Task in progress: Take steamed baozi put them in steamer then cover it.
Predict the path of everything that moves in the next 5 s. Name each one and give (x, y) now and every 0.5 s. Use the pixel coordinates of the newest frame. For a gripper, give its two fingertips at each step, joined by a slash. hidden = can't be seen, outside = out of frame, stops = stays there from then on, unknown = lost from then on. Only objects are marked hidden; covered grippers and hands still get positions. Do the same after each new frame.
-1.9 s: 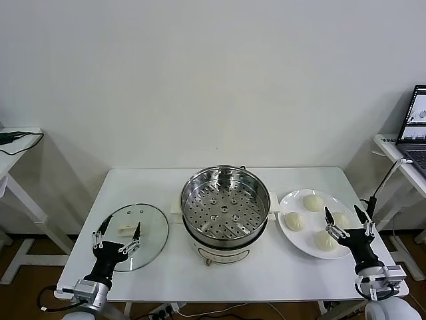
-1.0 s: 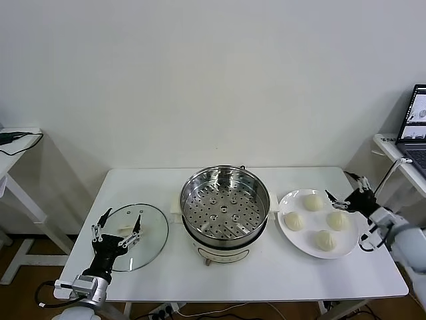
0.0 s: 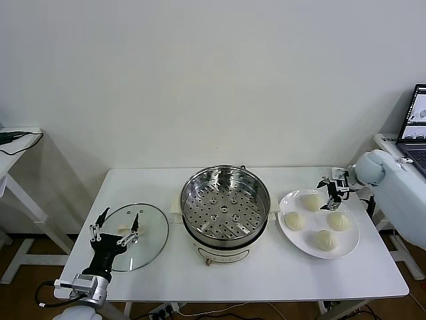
white baozi: (313, 203) (313, 203) (313, 203) (313, 203) (316, 194) (299, 164) (262, 163) (233, 176) (224, 187) stops
robot's left gripper: (107, 209)/(137, 215) (108, 211)/(139, 216) (107, 210)/(138, 216) (106, 210)/(137, 215) (104, 209)/(136, 214) (100, 207)/(132, 213) (95, 207)/(127, 213) (86, 207)/(119, 213) (84, 207)/(117, 213) (83, 207)/(116, 213) (87, 207)/(120, 213)
robot's right gripper: (321, 190)/(324, 211) (318, 192)/(322, 212) (316, 192)/(320, 212) (316, 195)/(320, 212) (318, 183)/(323, 200) (292, 151)/(304, 166) (249, 161)/(268, 169) (225, 178)/(244, 181) (219, 187)/(238, 188) (218, 181)/(242, 186) (268, 157)/(288, 175)

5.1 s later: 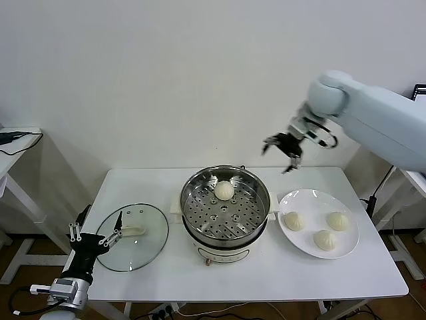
white baozi: (294, 221) (294, 221) (294, 221) (294, 221) (294, 221) (295, 221) (302, 211) (288, 187) (240, 187) (218, 196) (203, 207)
robot's left gripper: (88, 206)/(121, 213) (91, 208)/(124, 214) (91, 209)/(124, 215) (90, 209)/(123, 215) (91, 209)/(123, 215) (91, 210)/(123, 216) (91, 208)/(124, 214) (89, 204)/(122, 210) (82, 201)/(116, 207) stops
robot's right gripper: (281, 162)/(298, 182) (305, 196)/(314, 219) (305, 206)/(311, 228) (295, 209)/(300, 230) (294, 211)/(299, 232) (296, 214)/(300, 231) (304, 202)/(308, 220) (282, 177)/(287, 198) (235, 179)/(240, 200) (210, 195)/(215, 214) (205, 197)/(209, 218)

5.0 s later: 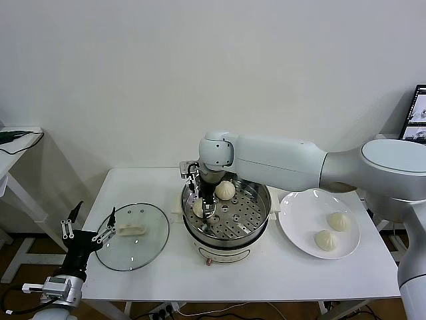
white baozi: (326, 240) (326, 240) (326, 240) (326, 240) (326, 240) (326, 240) (326, 240) (329, 230) (319, 195) (284, 171) (248, 189)
robot's left gripper: (79, 203)/(114, 209) (82, 204)/(117, 210) (86, 204)/(120, 211) (87, 207)/(121, 213) (85, 207)/(119, 214) (85, 208)/(118, 214) (84, 208)/(118, 214) (84, 207)/(118, 213) (83, 206)/(118, 212) (79, 206)/(114, 212) (77, 208)/(112, 214)
robot's right gripper: (205, 197)/(209, 218) (219, 182)/(224, 205) (283, 189)/(291, 213) (324, 215)/(335, 239) (329, 222)/(340, 245) (326, 229)/(337, 252) (327, 234)/(336, 252) (330, 228)/(337, 245) (318, 183)/(328, 200) (275, 163)/(294, 176) (237, 186)/(259, 193)

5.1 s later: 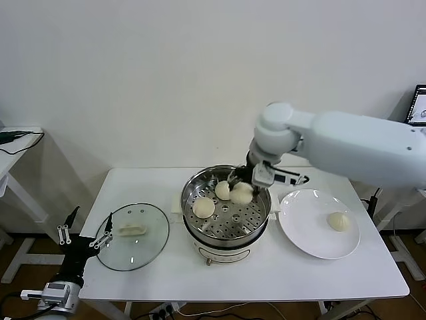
white baozi: (242, 193) (229, 215) (224, 224) stops
white baozi: (339, 221) (339, 221) (339, 221) (339, 221) (339, 221) (339, 221) (339, 221) (339, 221) (339, 221) (340, 218) (336, 201)
robot's right gripper: (232, 193)/(255, 199) (221, 214)/(244, 216) (216, 223)/(238, 224) (213, 216)/(240, 219) (259, 184)/(282, 202) (321, 196)/(336, 218) (344, 205)/(355, 228) (343, 209)/(351, 231) (338, 212)/(346, 234) (340, 213)/(346, 230) (340, 195)/(346, 212)

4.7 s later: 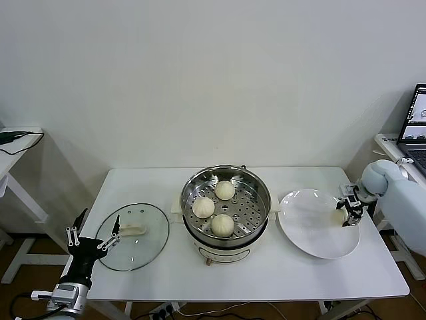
white baozi: (341, 217) (332, 190) (283, 183) (258, 194) (247, 205) (246, 208) stops
robot's left gripper: (84, 210)/(118, 216) (84, 208)/(118, 215) (83, 204)/(117, 211) (78, 203)/(112, 209) (76, 203)/(110, 209) (76, 205)/(110, 210) (78, 205)/(112, 211) (82, 200)/(116, 207) (86, 196)/(120, 202) (92, 204)/(124, 211) (101, 217)/(125, 230)
robot's right gripper: (341, 209)/(348, 227) (330, 182)/(335, 200) (282, 173)/(289, 192) (251, 188)/(259, 207) (248, 197)/(256, 215) (245, 199)/(254, 219) (246, 185)/(254, 208) (270, 153)/(268, 177) (305, 122)/(282, 138) (337, 173)/(309, 174) (349, 196)/(320, 191)

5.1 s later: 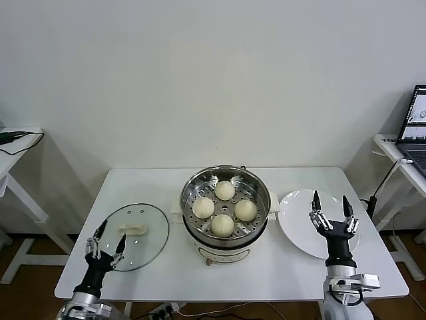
glass lid with white handle: (132, 237) (132, 237) (132, 237) (132, 237) (132, 237) (130, 237) (125, 232) (97, 210) (144, 202) (187, 199) (213, 197)
robot's left gripper: (105, 221)/(125, 234) (123, 228)/(131, 242) (125, 222)/(131, 236) (128, 213)/(133, 226) (130, 207)/(134, 221) (132, 211)/(134, 218) (128, 211)/(129, 213) (96, 187)/(97, 190) (139, 174)/(140, 176) (189, 171)/(189, 174) (217, 168)/(217, 171)
robot's right gripper: (348, 199)/(320, 193) (346, 204)/(318, 198) (345, 207)/(316, 201) (345, 208)/(316, 202) (345, 209)/(316, 203) (342, 209)/(314, 203) (340, 208)/(312, 203) (344, 205)/(316, 199) (348, 206)/(320, 200) (352, 210)/(322, 204) (352, 212)/(323, 205)

